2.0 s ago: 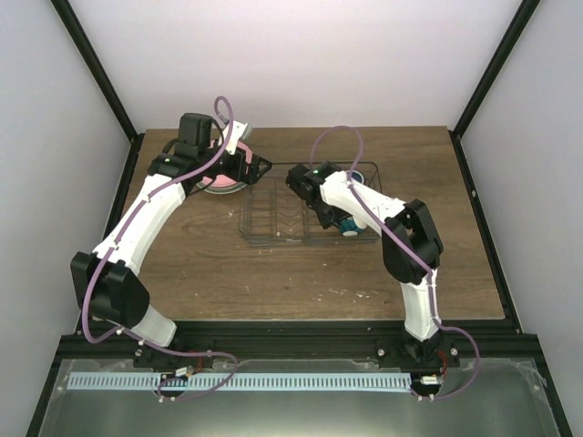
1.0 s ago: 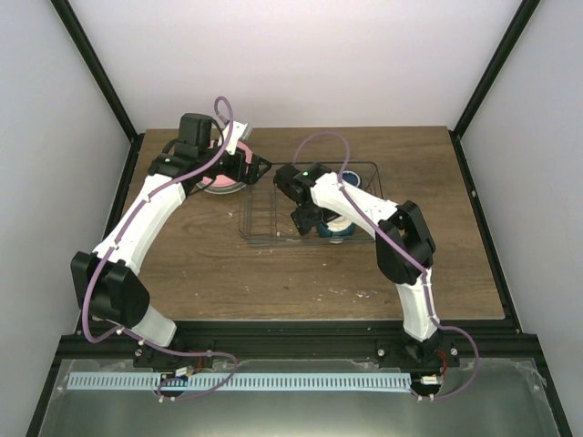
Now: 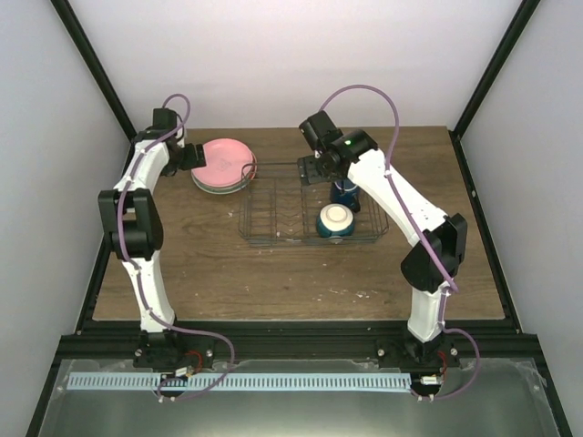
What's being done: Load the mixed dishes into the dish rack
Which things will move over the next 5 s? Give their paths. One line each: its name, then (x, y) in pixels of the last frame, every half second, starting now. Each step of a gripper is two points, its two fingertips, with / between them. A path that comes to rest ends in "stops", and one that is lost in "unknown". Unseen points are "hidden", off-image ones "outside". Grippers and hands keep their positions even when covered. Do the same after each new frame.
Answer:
pink plate: (223, 163) (223, 163) (223, 163) (223, 163) (223, 163) (224, 162) (218, 150) (224, 131) (243, 144) (255, 148) (265, 155)
robot's left gripper: (172, 168)/(202, 162) (178, 170)/(197, 166) (183, 170)/(197, 167) (186, 169)/(195, 167) (191, 168)/(193, 168) (192, 167)/(193, 166) (185, 154)/(186, 154) (190, 135)/(190, 134) (213, 144)/(214, 144) (228, 148)/(229, 148) (225, 150)/(237, 148)
robot's right gripper: (308, 174)/(339, 170) (308, 174)/(339, 169) (307, 173)/(337, 169) (307, 173)/(337, 169) (307, 174)/(337, 170) (306, 174)/(336, 169) (289, 167)/(319, 162) (276, 158)/(302, 159) (271, 143)/(294, 146) (275, 143)/(285, 144) (280, 142)/(285, 142)

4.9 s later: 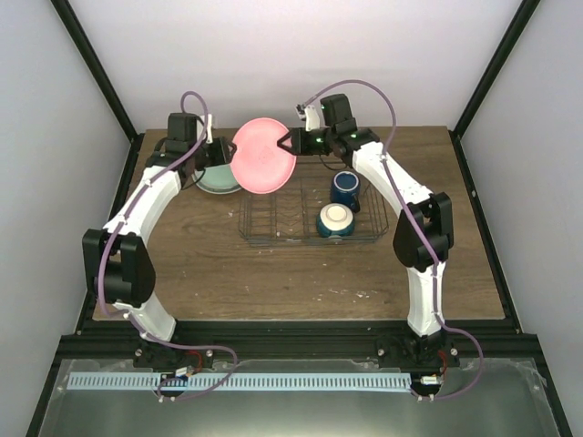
pink plate: (263, 156) (275, 149) (285, 155) (291, 162) (289, 169) (292, 177) (287, 181) stops
robot's left gripper: (225, 149)/(236, 148) (217, 138)/(237, 135) (172, 95)/(201, 89) (175, 103)/(204, 96) (175, 104)/(205, 98) (177, 107)/(206, 100) (179, 112)/(209, 105) (173, 138)/(202, 129) (184, 161)/(201, 156) (189, 169)/(204, 164) (193, 175)/(207, 169)
robot's right gripper: (279, 144)/(284, 144) (290, 132)/(293, 131) (297, 140)/(299, 138) (300, 150)/(301, 147) (298, 152)/(299, 148) (299, 164)/(300, 160) (294, 176)/(296, 165) (301, 166)/(310, 147) (310, 138)/(330, 122) (313, 149)/(333, 134) (313, 150)/(333, 135)

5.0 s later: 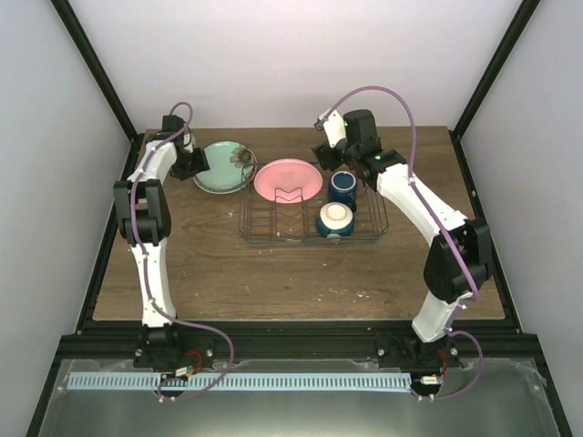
mint green flower plate: (224, 166) (227, 165) (231, 164) (232, 164) (230, 166) (230, 163) (230, 149) (227, 129) (239, 118) (244, 131) (246, 137)
robot's left gripper: (193, 174)/(207, 169) (196, 175)/(210, 169) (204, 179)/(216, 171) (207, 179)/(209, 177) (203, 179)/(204, 178) (204, 172)/(205, 172) (204, 160)/(204, 159) (200, 141)/(200, 140) (208, 128)/(208, 127) (217, 140)/(217, 140) (217, 145)/(217, 144)
robot's right gripper: (313, 150)/(333, 135) (312, 153)/(332, 138) (311, 158)/(331, 144) (310, 159)/(330, 145) (310, 161)/(329, 147) (307, 160)/(326, 145) (304, 160)/(324, 146) (294, 151)/(320, 135) (274, 136)/(296, 123) (266, 140)/(282, 130) (266, 145)/(282, 137)

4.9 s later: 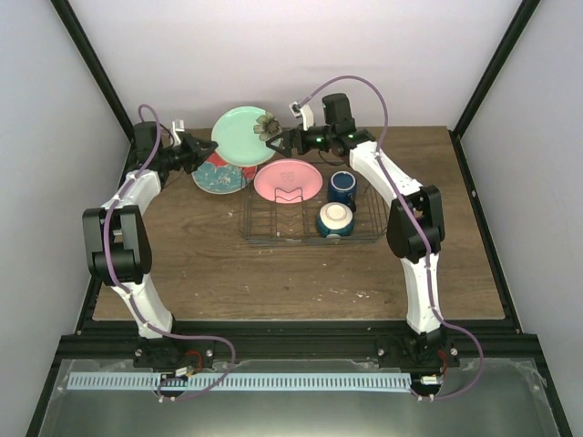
mint green flower plate: (246, 137) (248, 137) (253, 138) (259, 141) (264, 143) (265, 144) (275, 139) (286, 158) (291, 200) (291, 192) (290, 192)
robot's left gripper: (217, 145)/(217, 144) (218, 146)/(218, 145) (222, 145)/(222, 144) (223, 148)/(223, 148) (233, 153)/(234, 152) (236, 152)/(238, 149) (215, 138)/(218, 122) (195, 138)/(200, 121) (195, 143)/(201, 125) stops
robot's right gripper: (266, 145)/(282, 137) (267, 147)/(283, 138) (273, 161)/(290, 153) (277, 154)/(293, 146) (274, 151)/(281, 148) (280, 145)/(281, 144) (285, 139)/(288, 138) (304, 141)/(307, 137) (304, 197)/(305, 193) (307, 186)/(309, 182) (303, 185)/(304, 181)

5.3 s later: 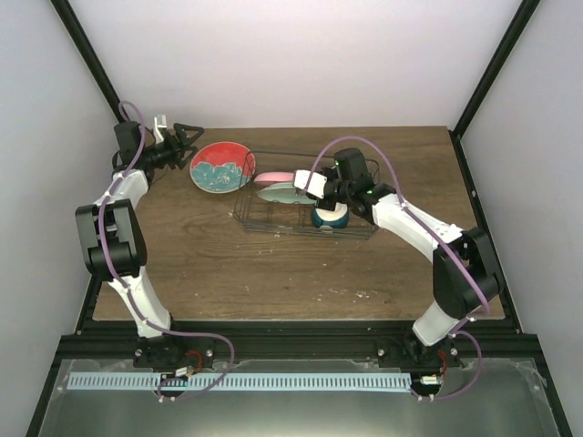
red and teal plate: (222, 168) (222, 168) (222, 168) (222, 168) (222, 168) (223, 166) (224, 165) (218, 167) (203, 170) (201, 155) (212, 135)
robot's left gripper: (197, 148)/(203, 129) (197, 147)/(203, 129) (184, 160)/(199, 141) (178, 181)/(200, 165) (187, 182)/(209, 169) (197, 178)/(203, 172) (200, 174)/(201, 173) (199, 174)/(199, 173) (178, 183)/(178, 182) (174, 164)/(174, 163) (188, 147)/(188, 146)
robot's right gripper: (303, 188)/(304, 183) (288, 197)/(289, 189) (287, 206)/(293, 174) (284, 172)/(304, 137) (282, 169)/(304, 136) (282, 172)/(302, 139) (276, 169)/(297, 138) (274, 175)/(296, 148) (275, 175)/(296, 148) (271, 156)/(294, 138) (266, 142)/(286, 134)

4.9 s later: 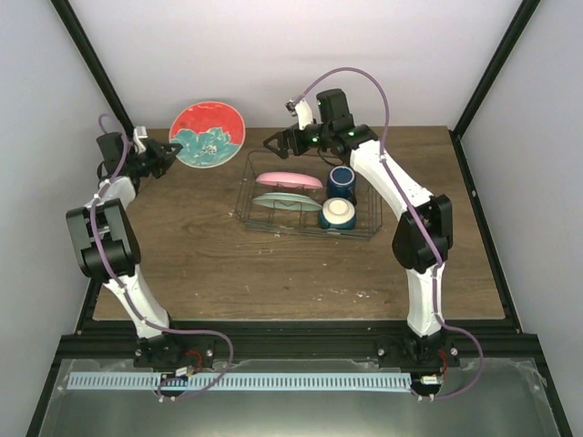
red and teal plate: (207, 135) (233, 138) (249, 144) (265, 146) (263, 151) (263, 150) (268, 147) (282, 166) (290, 197) (290, 191) (292, 185)
robot's left gripper: (180, 146)/(181, 146) (203, 146)/(203, 145) (223, 151)/(223, 151) (236, 152)/(236, 151) (238, 155)/(239, 152) (230, 150)/(236, 137) (198, 133)/(204, 118) (199, 135)/(205, 119) (200, 142)/(207, 126) stops
robot's right gripper: (266, 144)/(287, 133) (269, 144)/(285, 144) (268, 147)/(281, 148) (278, 147)/(282, 147) (281, 148)/(283, 148) (276, 148)/(278, 148) (285, 136)/(287, 135) (302, 159)/(303, 156) (305, 188)/(307, 184) (306, 183)/(308, 179) (309, 178)/(310, 174)

